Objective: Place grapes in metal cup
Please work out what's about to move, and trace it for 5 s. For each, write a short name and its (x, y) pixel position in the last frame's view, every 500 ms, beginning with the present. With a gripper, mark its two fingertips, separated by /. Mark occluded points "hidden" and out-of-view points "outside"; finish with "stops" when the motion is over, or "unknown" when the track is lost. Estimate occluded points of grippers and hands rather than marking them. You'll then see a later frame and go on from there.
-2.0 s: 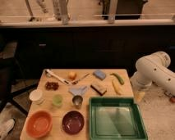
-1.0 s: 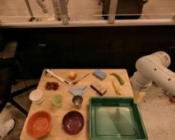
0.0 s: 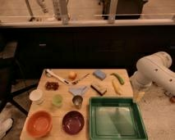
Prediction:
robot's right gripper: (134, 101)/(130, 81) (129, 97)/(127, 75) (122, 92)/(119, 70) (115, 84)/(111, 64) (107, 81)/(104, 61) (103, 80)/(102, 60) (103, 80)/(102, 60) (98, 82)/(98, 63) (88, 84)/(88, 65) (82, 85)/(82, 66) (77, 85)/(77, 68)

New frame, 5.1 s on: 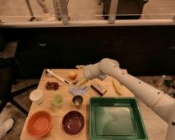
robot's right gripper: (76, 85)/(75, 67) (71, 84)/(70, 67) (71, 84)/(69, 67) (68, 87)/(66, 70) (64, 87)/(63, 71) (62, 89)/(60, 73) (59, 90)/(56, 75) (58, 91)/(54, 77) (56, 93)/(52, 79) (55, 92)/(52, 83) (54, 88)/(54, 86)

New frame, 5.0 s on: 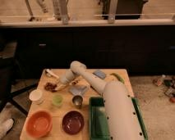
bunch of red grapes: (51, 87) (52, 87) (52, 83) (53, 78) (54, 77) (58, 78) (60, 81) (61, 82) (62, 86) (66, 91) (70, 94)
robot's right gripper: (54, 88)/(54, 86) (55, 87)/(54, 86) (55, 83)/(55, 82) (57, 77)/(56, 76) (59, 77)/(58, 75) (61, 78)/(61, 77) (64, 81)/(63, 80) (63, 81)/(63, 80) (65, 86)/(65, 84) (70, 92)/(70, 91) (74, 94)/(74, 93)

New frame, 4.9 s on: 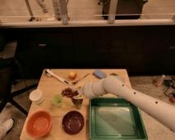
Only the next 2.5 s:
bunch of red grapes: (70, 93) (72, 95) (74, 96) (75, 96) stops
robot's right gripper: (74, 94)/(73, 92) (75, 95)/(75, 94) (77, 96)/(77, 95) (79, 96)/(78, 95) (78, 100)/(78, 92) (80, 106)/(78, 86)

